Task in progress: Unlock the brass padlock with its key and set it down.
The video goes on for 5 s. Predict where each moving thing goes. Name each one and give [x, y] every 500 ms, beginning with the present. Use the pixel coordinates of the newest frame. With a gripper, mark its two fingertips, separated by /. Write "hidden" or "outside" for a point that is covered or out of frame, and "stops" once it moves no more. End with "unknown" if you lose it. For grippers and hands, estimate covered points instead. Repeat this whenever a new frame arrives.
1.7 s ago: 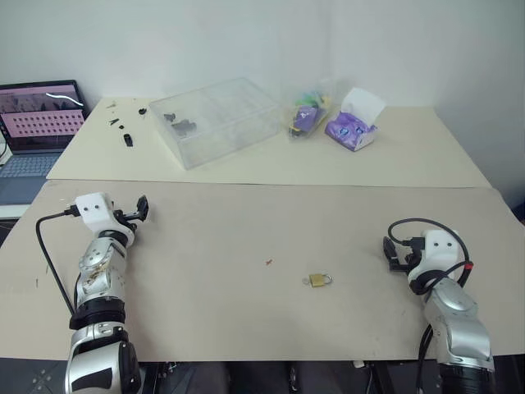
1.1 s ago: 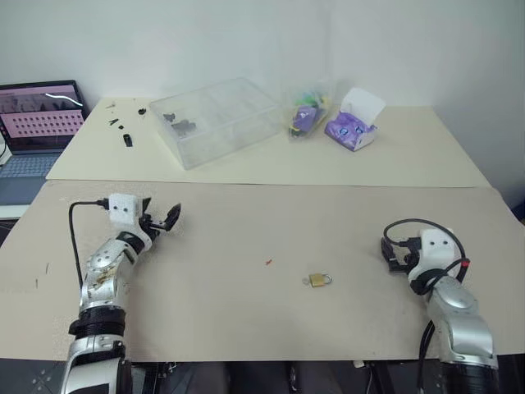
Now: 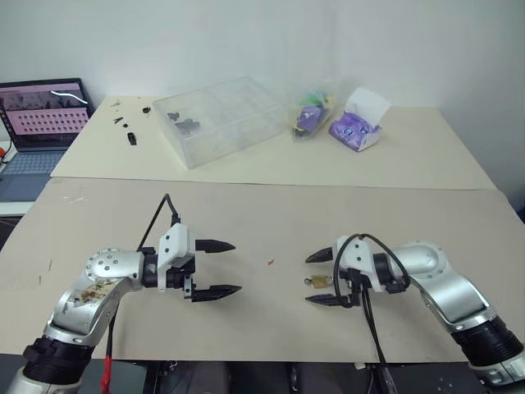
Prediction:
brass padlock: [322, 282] [321, 280] [320, 278] [310, 271] [289, 261] [271, 258] [268, 251] [267, 250] [265, 250] [263, 250] [267, 246]
small silver key: [308, 281] [307, 279] [306, 277] [296, 270] [274, 260] [256, 257] [252, 249] [251, 248] [249, 248] [247, 249] [251, 245]
left gripper: [242, 287]/[236, 248] [239, 290]/[234, 250] [237, 294]/[232, 252] [236, 291]/[230, 250] [235, 279]/[229, 246] [233, 267]/[229, 252] [236, 240]/[236, 249] [240, 241]/[243, 254] [244, 248]/[246, 256] [245, 249]/[245, 252] [251, 245]/[250, 246]
right gripper: [305, 299]/[305, 262] [307, 293]/[308, 265] [310, 287]/[310, 268] [301, 278]/[303, 264] [280, 268]/[282, 253] [261, 266]/[264, 250] [258, 259]/[261, 242] [257, 258]/[259, 241] [255, 258]/[257, 240] [253, 259]/[255, 240] [257, 256]/[259, 237]

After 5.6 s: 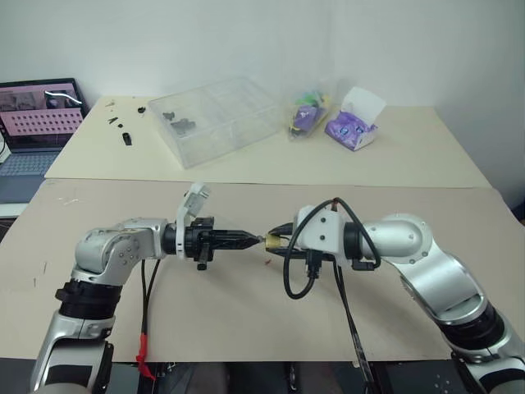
brass padlock: [276, 241] [275, 245] [272, 251] [266, 259] [266, 259] [266, 258] [266, 258] [265, 258] [265, 258] [239, 239] [235, 233]
small silver key: [260, 239] [260, 243] [256, 250] [249, 259] hidden hidden hidden hidden hidden hidden hidden
left gripper: [260, 240]/[259, 238] [260, 244]/[259, 242] [260, 246]/[258, 241] [258, 245]/[254, 243] [261, 250]/[256, 255] [267, 253]/[262, 258] [269, 253]/[264, 258] [269, 254]/[265, 258] [269, 255]/[266, 258] [243, 235]/[241, 239] [239, 230]/[236, 233]
right gripper: [266, 250]/[268, 232] [265, 253]/[267, 236] [261, 260]/[263, 242] [255, 269]/[257, 250] [255, 268]/[257, 249] [255, 267]/[257, 248] [254, 266]/[257, 245] [253, 267]/[256, 241] [251, 267]/[255, 237] [269, 261]/[275, 231] [265, 233]/[270, 223]

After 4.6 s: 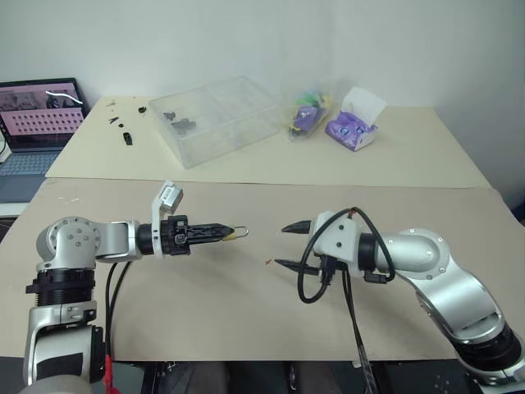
brass padlock: [231, 234] [236, 233] [243, 233] [244, 233] [245, 233] [245, 231] [244, 231] [235, 250] [224, 274] stops
left gripper: [235, 230]/[233, 233] [240, 230]/[237, 233] [247, 230]/[244, 233] [248, 230]/[245, 232] [248, 229]/[246, 232] [248, 228]/[246, 231] [248, 227]/[245, 231] [239, 248]/[237, 249] [229, 273]/[227, 272] [235, 281]/[225, 274] [240, 283]/[223, 269]
right gripper: [274, 260]/[281, 231] [263, 227]/[267, 222] [254, 230]/[256, 227] [253, 231]/[255, 228] [252, 231]/[254, 229] [251, 228]/[253, 227] [249, 220]/[251, 218] [256, 209]/[258, 208] [266, 198]/[267, 196] [261, 203]/[263, 202] [260, 236]/[263, 234]

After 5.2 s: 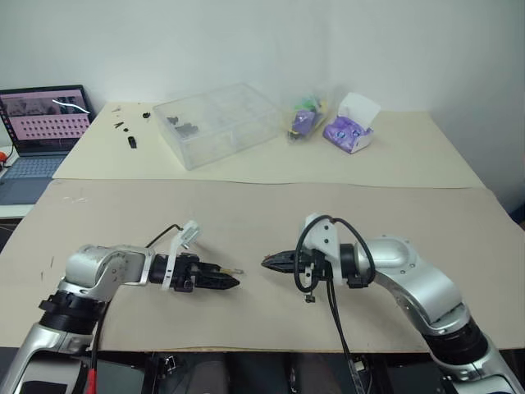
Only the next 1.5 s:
left gripper: [240, 282]/[221, 268] [217, 279]/[205, 258] [206, 269]/[192, 244] [203, 258]/[186, 235]
right gripper: [261, 264]/[263, 261] [260, 263]/[262, 261] [270, 260]/[272, 258] [281, 257]/[282, 255]

